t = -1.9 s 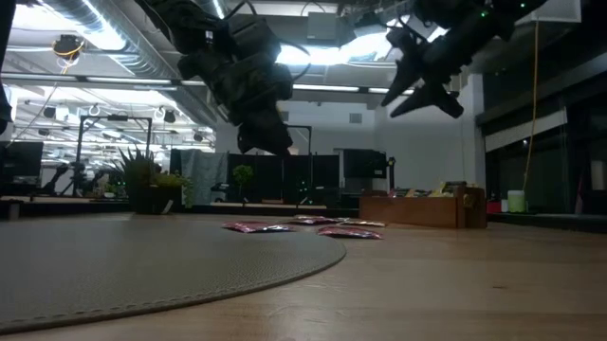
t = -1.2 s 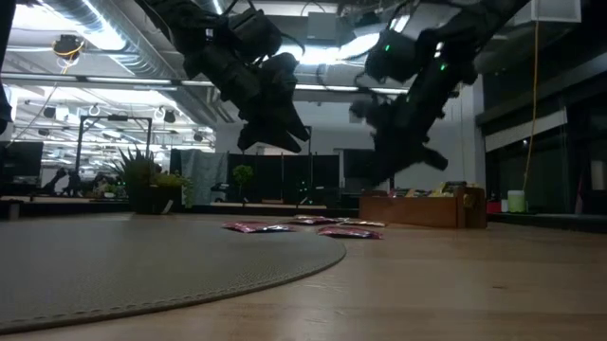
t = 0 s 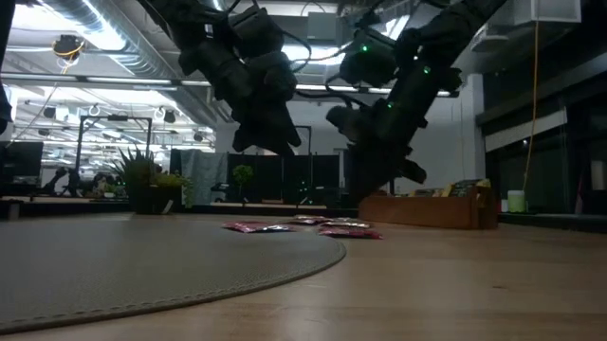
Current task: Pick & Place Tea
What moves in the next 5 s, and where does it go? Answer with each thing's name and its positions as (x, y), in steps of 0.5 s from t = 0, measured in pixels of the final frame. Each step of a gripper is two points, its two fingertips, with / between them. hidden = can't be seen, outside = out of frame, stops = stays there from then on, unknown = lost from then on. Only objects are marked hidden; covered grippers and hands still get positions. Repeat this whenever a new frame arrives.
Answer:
yellow tea packet: (345, 223) (345, 223) (345, 223) (345, 223) (345, 223) (335, 224) (325, 225) (315, 226) (308, 221) (306, 217) (311, 213)
red tea packet: (258, 227) (258, 227) (258, 227) (258, 227) (258, 227) (258, 227) (258, 227) (258, 227) (258, 227) (263, 228) (275, 228)
robot's left gripper: (292, 155)/(298, 144) (294, 156)/(299, 147) (284, 163)/(289, 154) (224, 172)/(223, 164) (220, 163)/(219, 155) (237, 161)/(236, 153) (284, 159)/(288, 148) (286, 183)/(291, 174) (272, 195)/(278, 185) (269, 223)/(279, 208) (279, 217)/(288, 201)
robot's right gripper: (349, 201)/(349, 202) (357, 204)/(357, 204) (353, 221)/(354, 221) (343, 210)/(343, 210) (358, 221)/(358, 221) (332, 223)/(333, 223) (340, 189)/(340, 189) (345, 218)/(345, 218) (347, 245)/(347, 245) stops

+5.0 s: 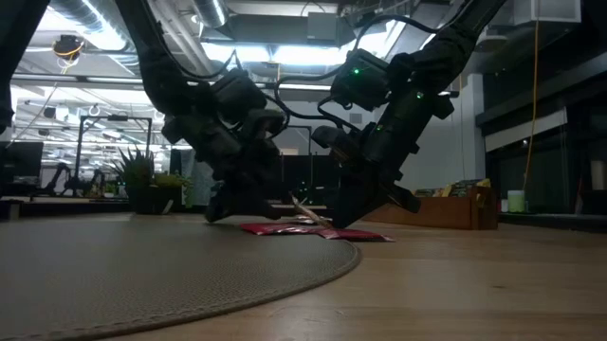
yellow tea packet: (311, 213) (308, 215) (306, 217) (306, 215) (306, 214) (302, 213) (278, 207) (265, 155) (278, 138) (279, 137) (330, 84)
robot's left gripper: (279, 217)/(288, 201) (274, 208)/(283, 192) (276, 212)/(284, 196) (275, 215)/(283, 199) (279, 217)/(287, 203) (287, 206)/(287, 206) (260, 194)/(260, 194) (245, 143)/(245, 143) (257, 128)/(257, 128) (256, 125)/(256, 123) (263, 84)/(251, 73)
robot's right gripper: (345, 244)/(345, 245) (345, 244)/(346, 245) (345, 244)/(345, 245) (344, 244)/(345, 245) (334, 239)/(334, 239) (332, 238)/(333, 239) (311, 179)/(314, 182) (288, 147)/(298, 162) (278, 127)/(284, 141) (283, 134)/(283, 134) (311, 73)/(311, 74)

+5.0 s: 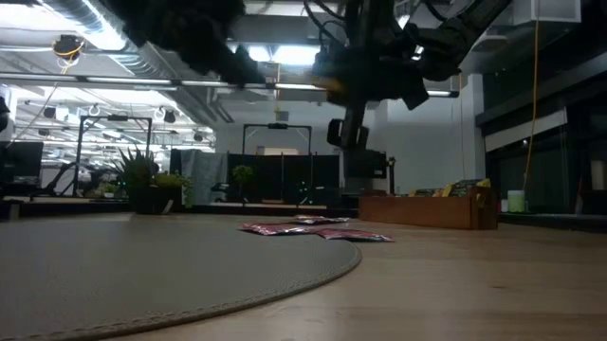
yellow tea packet: (330, 84) (320, 4) (318, 5) (312, 7) (306, 8) (286, 32) (257, 71) (238, 100) (265, 96) (280, 94) (296, 91)
robot's left gripper: (263, 84)/(251, 73) (290, 7)/(281, 23) (292, 2)/(283, 19) outside/(283, 11) (289, 13)/(289, 13) (278, 36)/(278, 36) (243, 70)/(243, 70) (231, 94)/(231, 93) (257, 87)/(257, 87) (261, 91)/(261, 90) (292, 80)/(293, 72)
robot's right gripper: (311, 73)/(311, 74) outside outside (307, 10)/(307, 11) (305, 13)/(305, 15) (308, 9)/(303, 34) (306, 94)/(306, 124) (276, 83)/(277, 108) (277, 76)/(277, 102) (285, 86)/(285, 89) (316, 81)/(316, 84)

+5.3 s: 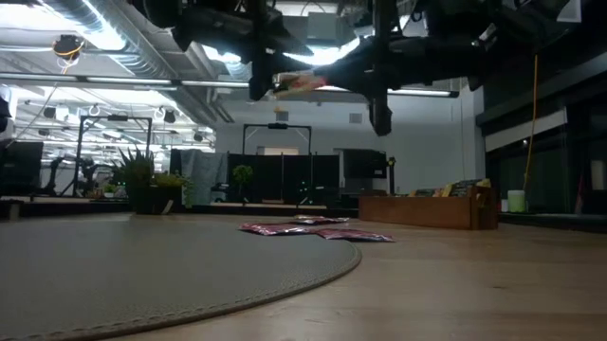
yellow tea packet: (300, 85) (303, 90) (300, 81) (300, 75) (300, 73) (287, 86) (296, 76) (308, 67) (316, 76) (318, 80) (354, 101)
robot's left gripper: (311, 66)/(313, 56) (295, 87)/(298, 76) (283, 93)/(283, 79) (293, 79)/(293, 71) (292, 72)/(292, 72) (272, 79)/(272, 79) (284, 71)/(284, 70) (286, 65)/(286, 65) (300, 74)/(300, 74) (300, 77)/(300, 76) (286, 92)/(285, 79)
robot's right gripper: (314, 76)/(315, 79) (316, 81)/(316, 83) (315, 72)/(316, 74) (316, 69)/(317, 71) (314, 68)/(315, 74) (318, 77)/(319, 84) (316, 62)/(316, 80) (315, 57)/(315, 83) (315, 63)/(315, 79) (316, 70)/(316, 71) (329, 88)/(329, 88)

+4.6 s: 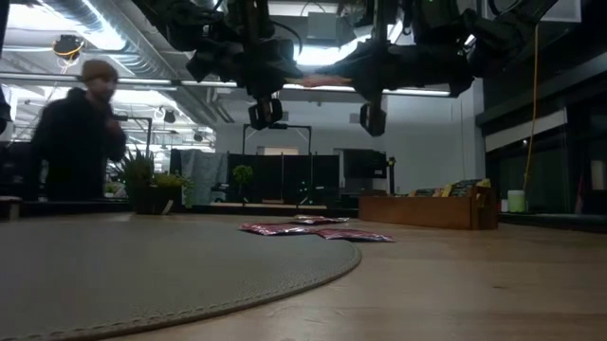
yellow tea packet: (319, 81) (363, 106) (407, 132) (419, 154) (418, 180) (414, 189) (414, 191) (414, 193) (415, 194) stops
robot's left gripper: (300, 77)/(300, 76) (279, 99)/(278, 83) (277, 125)/(278, 110) (282, 131)/(282, 118) (285, 133)/(287, 122) (278, 136)/(280, 125) stops
robot's right gripper: (316, 74)/(316, 75) (340, 94)/(340, 94) (410, 121)/(410, 121) (417, 136)/(417, 136) (417, 164)/(417, 164) (415, 169)/(415, 169) (413, 170)/(417, 170) (411, 173)/(417, 174) (410, 180)/(411, 180) (417, 169)/(417, 169) (419, 173)/(419, 173)

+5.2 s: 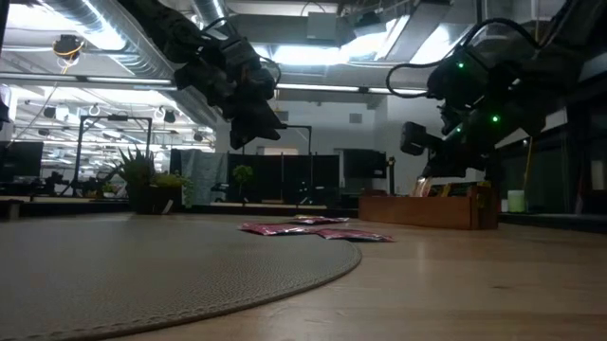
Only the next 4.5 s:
robot's left gripper: (279, 136)/(280, 126) (279, 136)/(280, 126) (279, 136)/(280, 126) (279, 136)/(280, 126) (277, 147)/(280, 139) (286, 139)/(288, 132) (266, 159)/(269, 153) (259, 163)/(262, 158) (241, 172)/(243, 168) (239, 173)/(240, 169)
robot's right gripper: (423, 176)/(423, 176) (424, 176)/(424, 176) (417, 178)/(418, 178) (413, 178)/(422, 181) (365, 148)/(374, 153) (306, 144)/(308, 145) (306, 196)/(306, 196) (316, 201)/(316, 201) (316, 207)/(316, 207) (306, 186)/(306, 186)

